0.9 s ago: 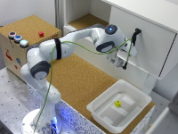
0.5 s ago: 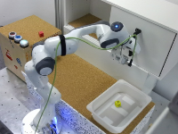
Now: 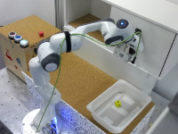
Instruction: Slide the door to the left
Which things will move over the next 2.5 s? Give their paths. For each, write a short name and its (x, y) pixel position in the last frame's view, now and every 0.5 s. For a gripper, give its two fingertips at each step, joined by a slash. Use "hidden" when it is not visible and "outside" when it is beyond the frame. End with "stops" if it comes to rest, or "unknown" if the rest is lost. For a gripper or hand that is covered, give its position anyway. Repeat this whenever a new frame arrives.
white sliding cabinet door with black handle: (139, 41) (139, 41) (139, 41) (138, 41) (138, 41) (134, 39)
gripper: (137, 50)/(127, 45) (140, 49)/(130, 44) (138, 48)/(130, 44) (135, 47)/(132, 45) (134, 46)/(131, 45) (130, 45)/(127, 43)

